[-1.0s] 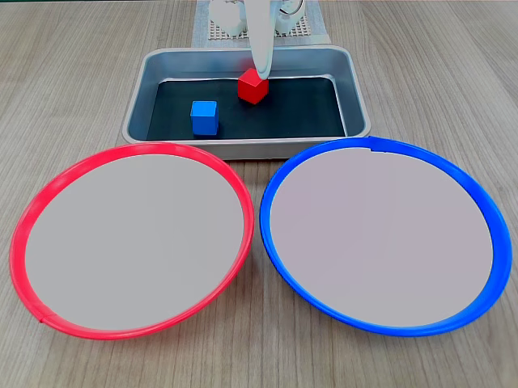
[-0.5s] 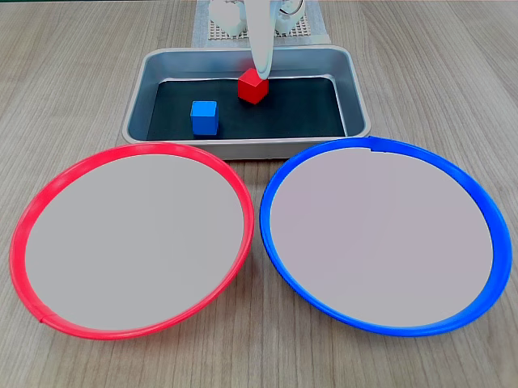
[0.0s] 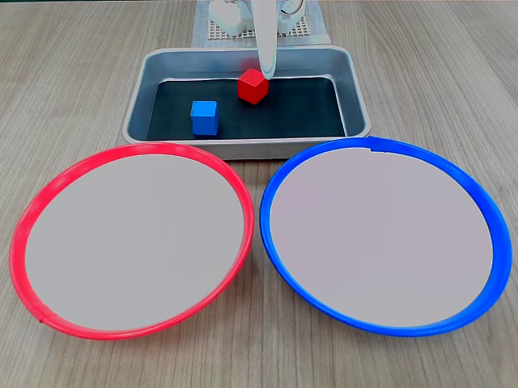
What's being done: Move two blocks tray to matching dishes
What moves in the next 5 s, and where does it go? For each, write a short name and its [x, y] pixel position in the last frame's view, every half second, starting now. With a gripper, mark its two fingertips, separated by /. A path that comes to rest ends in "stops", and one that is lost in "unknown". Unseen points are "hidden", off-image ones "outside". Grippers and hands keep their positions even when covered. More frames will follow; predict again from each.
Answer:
blue cube: [204, 118] [204, 118] [204, 118] [203, 118] [233, 118] [360, 120] [361, 176] [362, 231] [362, 242] stops
red cube: [253, 86] [253, 86] [253, 86] [253, 86] [253, 86] [253, 86] [253, 86] [253, 86] [250, 90] [247, 96] [217, 109]
white robot gripper: [269, 78]/[268, 74] [229, 86]/[253, 81] [188, 95]/[237, 87] [169, 112]/[225, 108] [216, 119]/[252, 119] [324, 106]/[377, 103] [276, 75]/[328, 63] [227, 44]/[279, 24] [222, 61]/[263, 40] [228, 90]/[255, 71] [199, 116]/[230, 106]

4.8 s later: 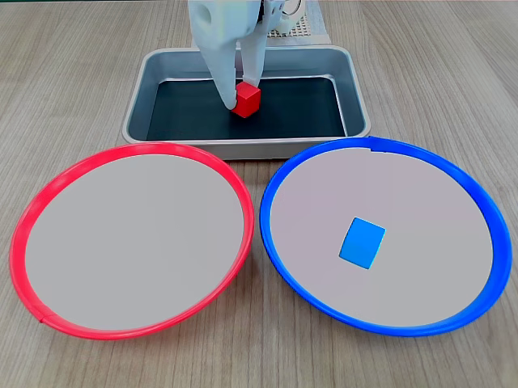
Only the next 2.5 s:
red cube: [245, 99] [176, 123] [147, 230] [151, 230] stops
white robot gripper: [231, 108]/[250, 89] [151, 129]/[200, 132] [97, 202]/[215, 192] [210, 102]/[244, 96] [256, 71]/[256, 66] [257, 78]/[257, 73]

